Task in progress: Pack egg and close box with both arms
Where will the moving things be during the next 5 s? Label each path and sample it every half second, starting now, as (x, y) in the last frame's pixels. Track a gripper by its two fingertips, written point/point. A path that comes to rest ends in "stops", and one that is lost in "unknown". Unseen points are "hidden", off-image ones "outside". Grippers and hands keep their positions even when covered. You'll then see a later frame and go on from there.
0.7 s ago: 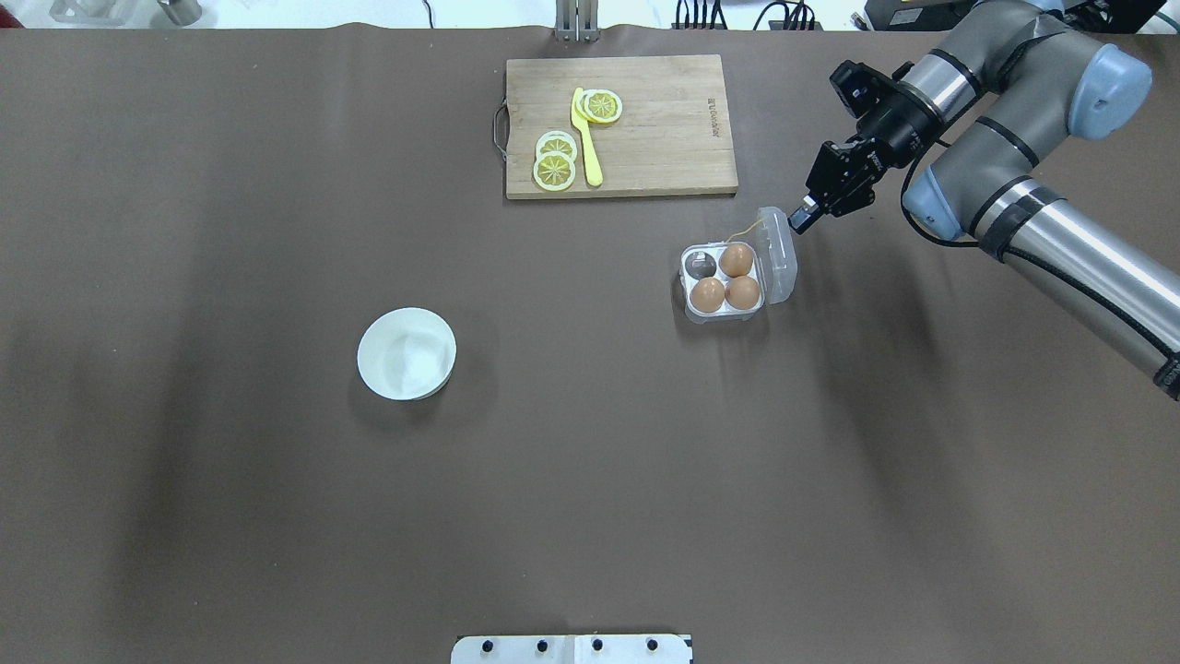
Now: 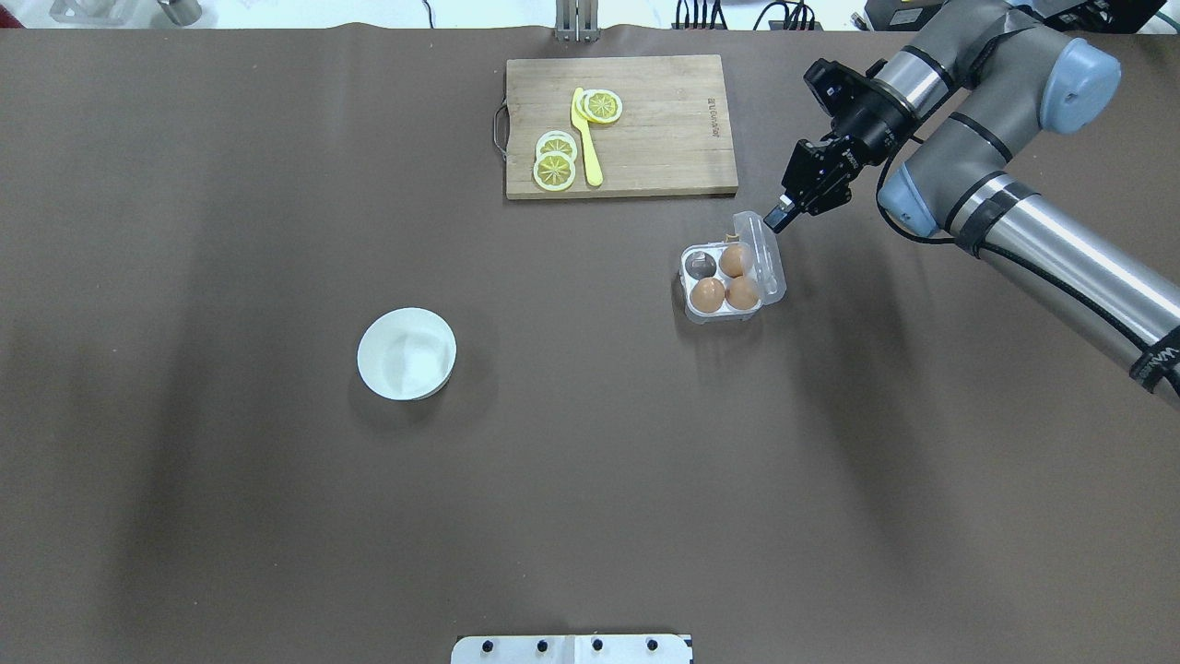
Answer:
robot's right gripper: (765, 228)/(765, 228) (746, 222)/(746, 222) (758, 206)/(758, 206) (845, 182)/(845, 182) (1009, 160)/(1009, 160) outside outside outside outside outside outside

